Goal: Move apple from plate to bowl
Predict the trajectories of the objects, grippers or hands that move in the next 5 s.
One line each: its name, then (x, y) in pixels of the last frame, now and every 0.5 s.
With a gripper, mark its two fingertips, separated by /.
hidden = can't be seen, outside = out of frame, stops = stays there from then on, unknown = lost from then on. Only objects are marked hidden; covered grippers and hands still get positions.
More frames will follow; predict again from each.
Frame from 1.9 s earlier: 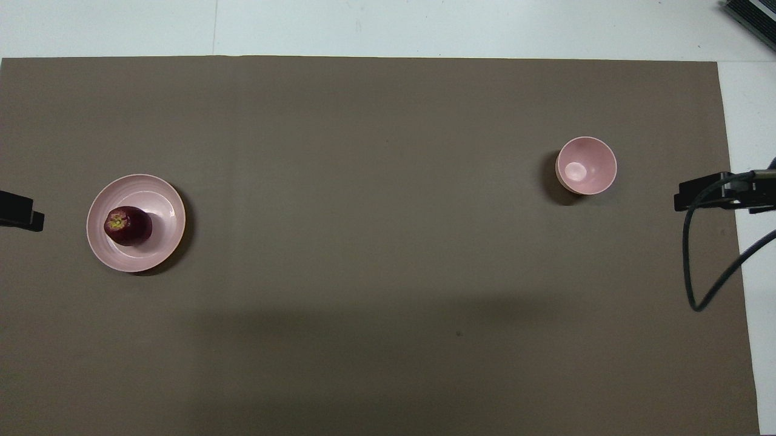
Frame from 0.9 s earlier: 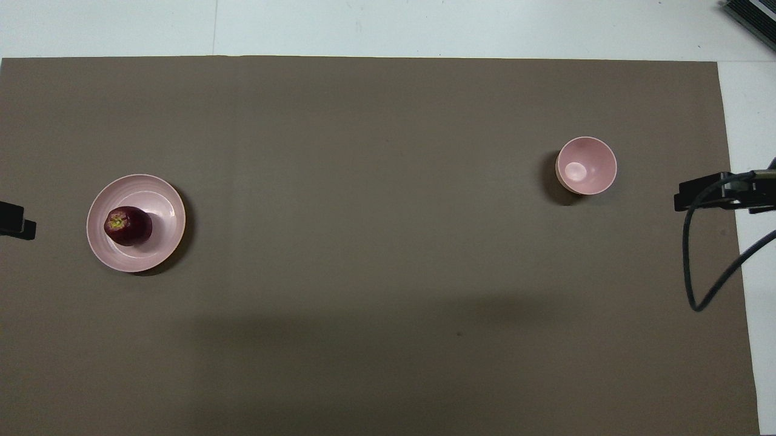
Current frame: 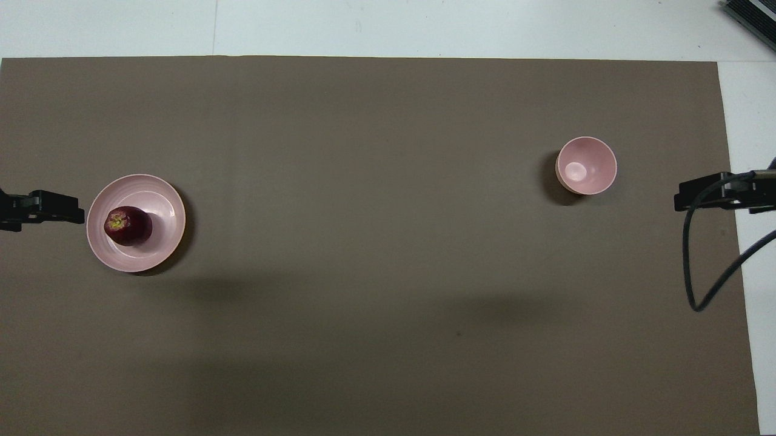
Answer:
red apple: (127, 225) (127, 225) (127, 225) (127, 225) (127, 224) (117, 204) (106, 182) (111, 150) (129, 135) (151, 142) (247, 170)
robot's left gripper: (77, 215)/(17, 223) (104, 216)/(50, 223) (133, 212)/(85, 219) (145, 221)/(99, 227) (146, 225)/(109, 230) (136, 208)/(98, 212) (127, 181)/(86, 187) (132, 144)/(95, 160) (143, 124)/(113, 146) (187, 138)/(155, 157) (267, 158)/(238, 184)
robot's right gripper: (747, 206)/(678, 203) (747, 206)/(678, 203) (748, 206)/(678, 203) (748, 206)/(678, 203) (748, 206)/(678, 203) (748, 206)/(678, 203) (748, 206)/(679, 203) (749, 206)/(680, 203) (747, 206)/(678, 203) (725, 202)/(661, 198) (654, 193)/(601, 187)

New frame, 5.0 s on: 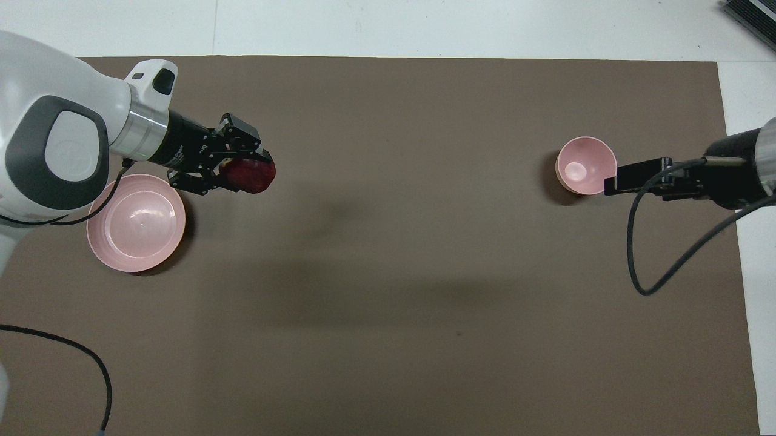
red apple: (249, 171) (314, 202) (354, 215) (412, 231) (450, 237) (479, 243) (479, 247) (476, 254) (475, 258) (468, 265) (463, 269)
robot's left gripper: (268, 158)/(239, 185) (331, 185)/(304, 219) (377, 198)/(354, 243) (436, 201)/(418, 252) (473, 204)/(457, 259) (495, 217)/(478, 273) (492, 223)/(476, 278) (491, 227)/(475, 283) (491, 228)/(474, 285) (492, 225)/(470, 295) (451, 212)/(430, 276)
robot's right gripper: (652, 193)/(599, 187) (578, 201)/(539, 191) (531, 216)/(506, 212) (502, 246)/(485, 244) (498, 239)/(488, 232) (477, 233)/(469, 222) (467, 237)/(459, 222) (465, 241)/(457, 223) (460, 243)/(454, 225) (452, 251)/(445, 230) (448, 257)/(438, 237)

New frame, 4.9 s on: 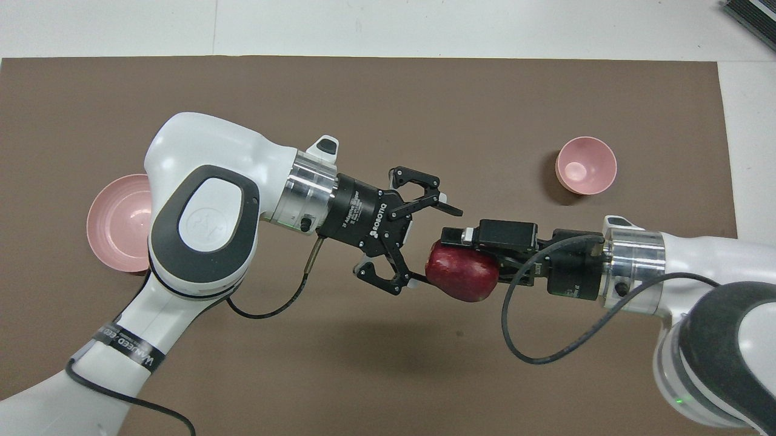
red apple: (462, 270) (473, 265) (518, 219) (564, 172) (586, 163) (602, 160) (607, 162) (605, 166) (603, 167) (599, 168) (596, 170)
robot's left gripper: (461, 217)/(439, 281) (410, 215)/(383, 268) (334, 188)/(302, 231) (257, 183)/(219, 216) (202, 171)/(157, 187) (165, 153)/(115, 165) (160, 152)/(109, 164) (146, 155)/(93, 163) (94, 165)/(34, 168) (63, 205)/outside (54, 221)/outside
robot's right gripper: (449, 256)/(439, 236) (461, 251)/(451, 231) (510, 212)/(496, 191) (564, 163)/(545, 141) (597, 151)/(570, 134) (617, 156)/(585, 146) (622, 154)/(586, 152) (614, 158)/(580, 158) (614, 156)/(579, 155) (615, 155)/(577, 153) (622, 148)/(577, 145)

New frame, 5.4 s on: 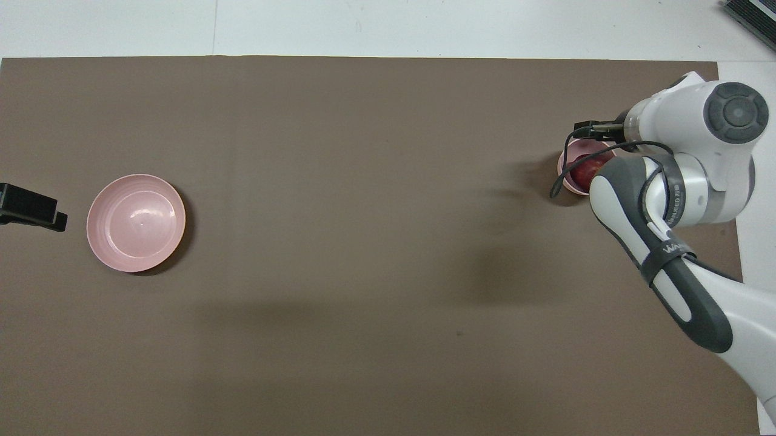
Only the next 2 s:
robot's right gripper: (649, 119)/(598, 116) (715, 152)/(652, 145) (766, 201)/(693, 190) (769, 197)/(696, 188) (763, 195)/(691, 187)

